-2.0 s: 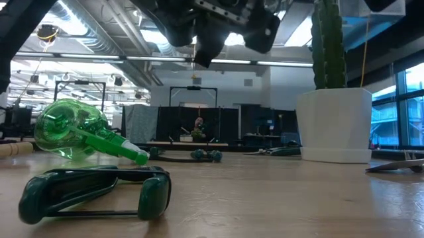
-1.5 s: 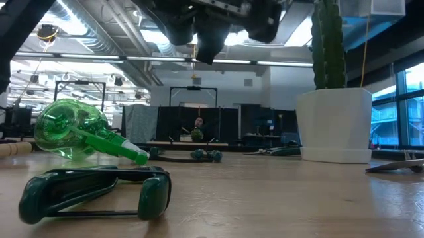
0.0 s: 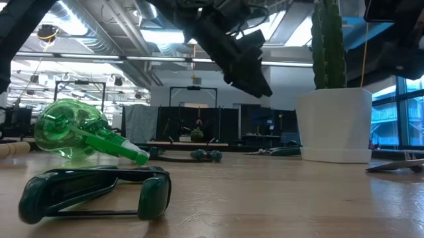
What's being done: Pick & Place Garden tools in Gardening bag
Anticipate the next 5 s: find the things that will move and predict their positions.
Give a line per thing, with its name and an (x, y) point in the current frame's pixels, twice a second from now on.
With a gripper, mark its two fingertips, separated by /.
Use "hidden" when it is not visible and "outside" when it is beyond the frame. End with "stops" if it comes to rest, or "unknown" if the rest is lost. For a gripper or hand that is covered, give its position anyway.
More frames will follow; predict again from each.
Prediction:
robot's left gripper: (261, 97)/(270, 96) (255, 101)/(263, 99) (245, 96)/(247, 92) (261, 96)/(264, 91) (260, 130)/(262, 127) (258, 130)/(260, 128) (259, 128)/(260, 124) (260, 114)/(260, 108) (260, 94)/(255, 83) (253, 63)/(245, 49) outside
robot's right gripper: (407, 4)/(384, 60) outside/(391, 51) outside/(397, 47) outside/(397, 48) outside/(392, 49) outside/(392, 49) outside/(388, 28) outside (380, 3)/(373, 21) (377, 22)/(376, 25) (375, 30)/(374, 33)

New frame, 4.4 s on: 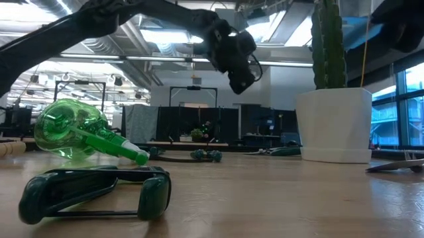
robot's left gripper: (254, 74)/(248, 61) (246, 14)/(236, 1) outside (314, 35)/(314, 35) (319, 36)/(320, 36) (313, 39)/(314, 39) (300, 31)/(301, 31) (294, 26)/(294, 26) (291, 29)/(291, 29) (290, 31)/(290, 31) (321, 40)/(321, 40)
robot's right gripper: (377, 14)/(376, 18) (375, 29)/(374, 32) (374, 30)/(373, 33) (369, 36)/(369, 38) (375, 56)/(376, 57) (378, 72)/(378, 73) (373, 69)/(374, 70) (374, 71)/(376, 72) (378, 69)/(380, 70) (386, 65)/(388, 66) (384, 64)/(386, 64)

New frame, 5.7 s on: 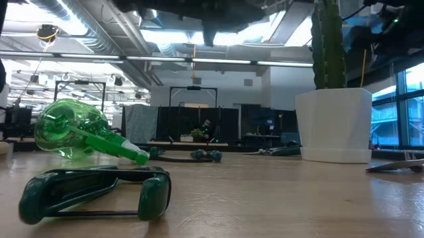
robot's left gripper: (263, 16)/(263, 16) (263, 3)/(263, 3) outside (259, 6)/(259, 6) (248, 37)/(248, 37) (242, 49)/(242, 49) (242, 50)/(242, 50) (241, 51)/(241, 51) (241, 52)/(241, 52) stops
robot's right gripper: (371, 64)/(373, 65) (357, 69)/(358, 69) (347, 93)/(349, 93) (348, 112)/(350, 112) (354, 121)/(356, 121) (356, 129)/(358, 130) (350, 138)/(352, 138) (345, 143)/(346, 143) (325, 139)/(327, 140) (315, 145)/(316, 146) (299, 148)/(300, 149)

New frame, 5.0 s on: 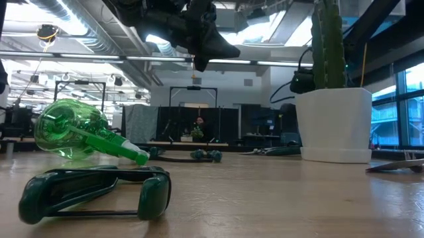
green-handled pruning shears: (274, 151) (274, 151) (273, 151) (273, 151) (272, 151) (267, 151) stops
robot's right gripper: (299, 148)/(300, 149) (295, 146)/(296, 147) (296, 146)/(297, 147) (299, 148)/(300, 149) (297, 150)/(298, 151) (279, 148)/(280, 149) (280, 149)/(282, 149) (291, 139)/(292, 140) (316, 122)/(318, 122) (337, 118)/(339, 118) (353, 106)/(354, 106)

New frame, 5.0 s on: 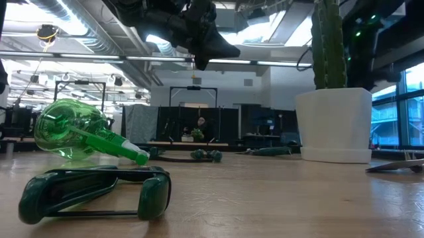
robot's right gripper: (353, 106)/(354, 106) (368, 100)/(369, 100) (375, 96)/(377, 96) (383, 97)/(385, 97) (384, 95)/(386, 95) (387, 95)/(388, 96) (388, 80)/(389, 81) (389, 73)/(390, 73) (394, 59)/(394, 60) (397, 43)/(397, 44) (378, 24)/(378, 25)

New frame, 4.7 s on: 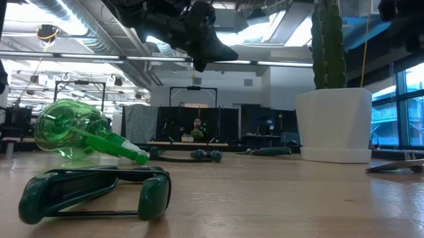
robot's left gripper: (238, 59)/(238, 59) (238, 59)/(238, 59) (238, 60)/(238, 59) (238, 58)/(238, 58) (239, 56)/(239, 56) (242, 50)/(242, 50) (238, 51)/(238, 51) (239, 62)/(239, 62) (259, 88)/(259, 88) (259, 110)/(259, 110) (259, 114)/(259, 114)
robot's right gripper: (388, 33)/(388, 34) (365, 17)/(365, 18) outside outside outside outside outside outside outside outside outside

